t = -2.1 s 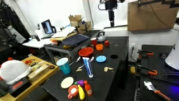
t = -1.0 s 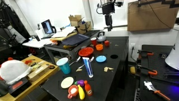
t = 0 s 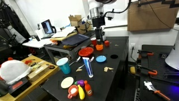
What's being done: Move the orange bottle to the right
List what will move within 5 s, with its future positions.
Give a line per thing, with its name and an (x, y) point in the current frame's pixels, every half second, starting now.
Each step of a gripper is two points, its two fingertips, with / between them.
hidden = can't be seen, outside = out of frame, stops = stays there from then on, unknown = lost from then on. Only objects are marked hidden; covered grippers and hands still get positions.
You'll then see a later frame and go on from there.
gripper: (101, 42)/(100, 45) (97, 47)/(97, 51) (96, 54)/(97, 60) (95, 64)/(95, 74) (93, 72)/(91, 85) (89, 79)/(85, 95) (82, 75)/(78, 89) (82, 74)/(79, 87) (85, 74)/(82, 88) (86, 76)/(84, 88) (87, 82)/(86, 86)

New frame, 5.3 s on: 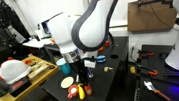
orange bottle: (88, 88) (88, 83) (93, 72) (96, 62) (96, 53) (99, 48) (101, 42) (102, 39) (102, 37) (101, 35) (101, 35)
gripper: (87, 82)/(86, 85) (87, 76)/(86, 79) (92, 66)/(92, 68) (96, 56)/(96, 57) (96, 47)/(95, 49) (99, 42)/(98, 43) (101, 38)/(100, 39) (103, 35)/(102, 36) (103, 33)/(101, 34) (101, 32)/(100, 33) (102, 32)/(100, 32)

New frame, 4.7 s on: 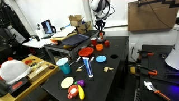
orange bottle: (101, 35) (101, 35) (100, 36) (101, 38) (102, 40) (100, 41) stops
gripper: (101, 32)/(100, 32) (102, 32)/(100, 33) (101, 34)/(99, 34) (102, 35)/(100, 35) (102, 37)/(101, 37) (101, 38)/(99, 38) (100, 39)/(99, 39) (101, 39)/(99, 39) (102, 37)/(96, 38) (99, 32)/(92, 33) (94, 31)/(87, 33)

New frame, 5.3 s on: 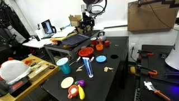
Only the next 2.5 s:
gripper: (91, 31)/(84, 33) (88, 30)/(82, 32) (88, 27)/(82, 30) (89, 22)/(83, 24) (88, 16)/(82, 17) (89, 9)/(82, 10)

